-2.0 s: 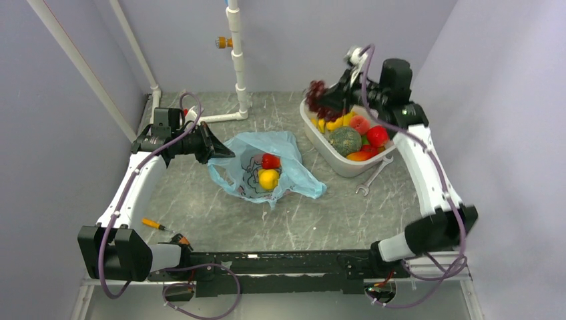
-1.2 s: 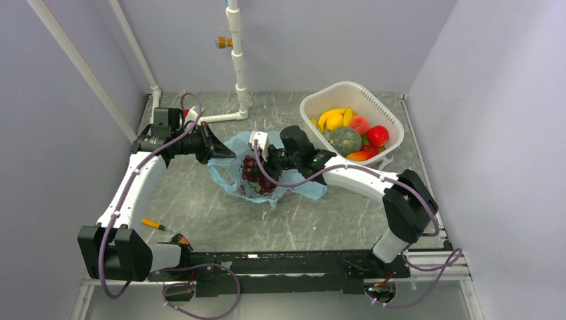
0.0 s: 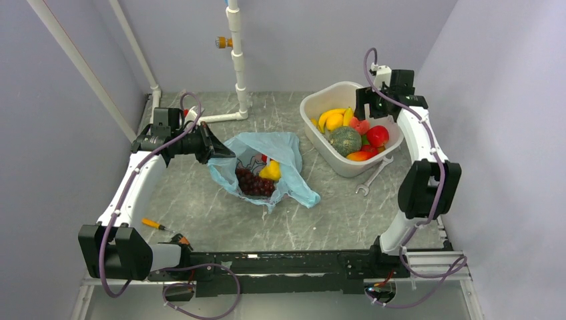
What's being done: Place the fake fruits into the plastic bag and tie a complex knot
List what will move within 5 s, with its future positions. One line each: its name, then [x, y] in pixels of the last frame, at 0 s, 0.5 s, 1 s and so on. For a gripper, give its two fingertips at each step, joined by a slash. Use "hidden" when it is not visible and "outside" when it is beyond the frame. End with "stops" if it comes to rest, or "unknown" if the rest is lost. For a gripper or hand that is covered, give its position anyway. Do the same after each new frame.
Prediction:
orange-pink peach: [359, 125] [359, 114] [359, 104] [359, 94] [272, 164] [255, 169] [252, 155] [255, 155] [255, 154] stops
robot's left gripper: [235, 155]/[235, 155] [235, 155]/[235, 155] [235, 155]/[235, 155] [235, 155]/[235, 155] [235, 154]/[235, 154] [235, 154]/[235, 154] [235, 155]/[235, 155] [234, 155]/[234, 155] [222, 158]/[234, 151] [204, 167]/[222, 175] [224, 160]/[224, 160]
robot's right gripper: [355, 114]/[375, 110] [352, 122]/[371, 116] [355, 126]/[366, 122] [357, 97]/[369, 91] [270, 172]/[273, 154] [256, 174]/[257, 158] [270, 181]/[277, 149] [309, 208]/[325, 189] [308, 195]/[308, 195] [301, 181]/[301, 181] [305, 156]/[305, 156]

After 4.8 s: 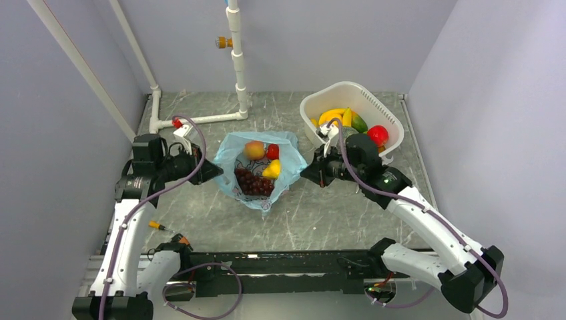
light blue plastic bag: [260, 169] [259, 162] [260, 169] [263, 166] [266, 167] [267, 168] [268, 167] [269, 168] [273, 173] [278, 179] [282, 185]
orange-pink peach: [255, 150] hidden hidden [266, 168] [268, 169] [268, 169] [267, 169] [266, 167] hidden hidden hidden
small red fruit: [272, 151] hidden hidden hidden hidden [286, 171] hidden hidden hidden hidden hidden
robot's left gripper: [223, 170]/[223, 170] [203, 112]/[203, 112] [201, 152]/[201, 152] [188, 127]/[201, 145] [253, 103]/[254, 140] [309, 135]/[302, 156] [302, 147]/[302, 147] [306, 136]/[306, 136] [285, 115]/[285, 145] [284, 137]/[281, 163] [272, 175]/[272, 176]
robot's right gripper: [301, 172]/[301, 172] [321, 118]/[321, 118] [307, 146]/[307, 146] [301, 134]/[301, 134] [297, 140]/[297, 140] [299, 149]/[299, 149] [317, 173]/[329, 141] [296, 161]/[309, 134] [296, 155]/[296, 155] [298, 159]/[298, 159] [304, 151]/[304, 151]

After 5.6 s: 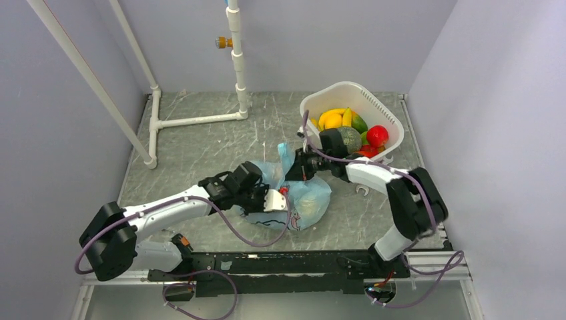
light blue plastic bag: [286, 193] [282, 187] [281, 186] [281, 187] [279, 188] [280, 186] [280, 185] [277, 183] [277, 187] stops
robot's left gripper: [268, 207]/[268, 207] [273, 189]/[272, 204] [236, 137]/[242, 167] [255, 153]/[256, 159] [232, 148]/[232, 148] [236, 141]/[236, 141] [235, 141]/[235, 141] [227, 135]/[227, 135] [214, 156]/[224, 183] [244, 183]/[243, 184] [244, 177]/[245, 179]
robot's right gripper: [285, 177]/[285, 177] [281, 168]/[281, 168] [288, 165]/[288, 165] [291, 168]/[291, 168] [290, 171]/[297, 156] [262, 154]/[271, 128] [228, 162]/[237, 141] [231, 177]/[233, 173] [246, 181]/[246, 181] [247, 187]/[247, 185] [247, 189]/[248, 188]

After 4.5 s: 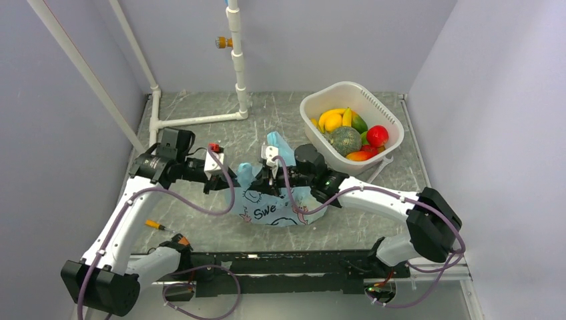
robot's left gripper: [243, 182]/[243, 184] [245, 178]/[245, 179] [246, 152]/[247, 178] [244, 170]/[244, 170] [243, 155]/[243, 155] [244, 162]/[244, 162] [214, 163]/[224, 182] [231, 191]/[231, 191] [246, 189]/[246, 189] [248, 186]/[248, 186] [226, 182]/[227, 193]
robot's right gripper: [247, 187]/[247, 185] [248, 190]/[248, 187] [247, 192]/[247, 192] [239, 191]/[249, 168] [218, 181]/[233, 164] [235, 191]/[237, 188] [239, 198]/[239, 198] [238, 195]/[238, 195] [232, 203]/[235, 192] [232, 197]/[232, 197] [233, 194]/[233, 194]

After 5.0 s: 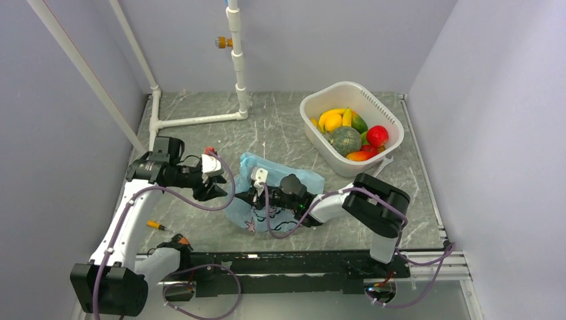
robot's left gripper: [226, 182]/[227, 193] [234, 192]/[234, 193] [235, 197]/[235, 197] [231, 192]/[231, 194] [236, 167]/[242, 191] [239, 183]/[239, 183] [238, 186]/[238, 186] [241, 186]/[241, 186] [245, 175]/[245, 175] [260, 174]/[260, 174] [266, 180]/[266, 180]
robot's right gripper: [232, 194]/[233, 194] [235, 194]/[235, 192] [233, 197]/[236, 185] [229, 192]/[229, 192] [232, 187]/[232, 187] [251, 187]/[256, 162] [277, 171]/[278, 150] [268, 183]/[270, 167] [271, 173]/[271, 173] [269, 179]/[269, 178] [268, 192]/[272, 173]

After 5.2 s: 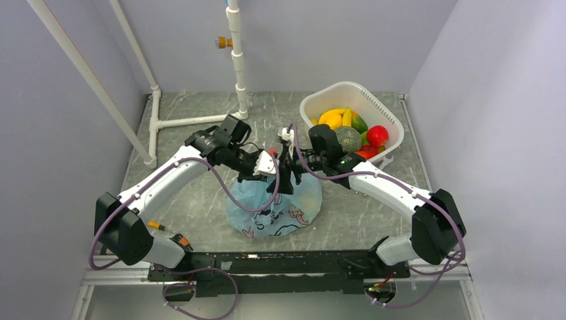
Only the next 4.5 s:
robot's left gripper: [269, 180]/[269, 181] [250, 162]/[249, 178] [244, 141]/[245, 163] [253, 158]/[253, 158] [253, 155]/[253, 155] [277, 207]/[277, 207] [259, 177]/[259, 177] [266, 179]/[266, 179] [263, 179]/[263, 179] [261, 176]/[261, 176]
robot's right gripper: [267, 189]/[270, 172] [271, 180]/[271, 180] [271, 178]/[271, 178] [271, 179]/[271, 177] [270, 179]/[270, 179] [270, 178]/[270, 178] [280, 183]/[280, 183] [272, 189]/[281, 166] [270, 178]/[276, 152] [271, 170]/[271, 168]

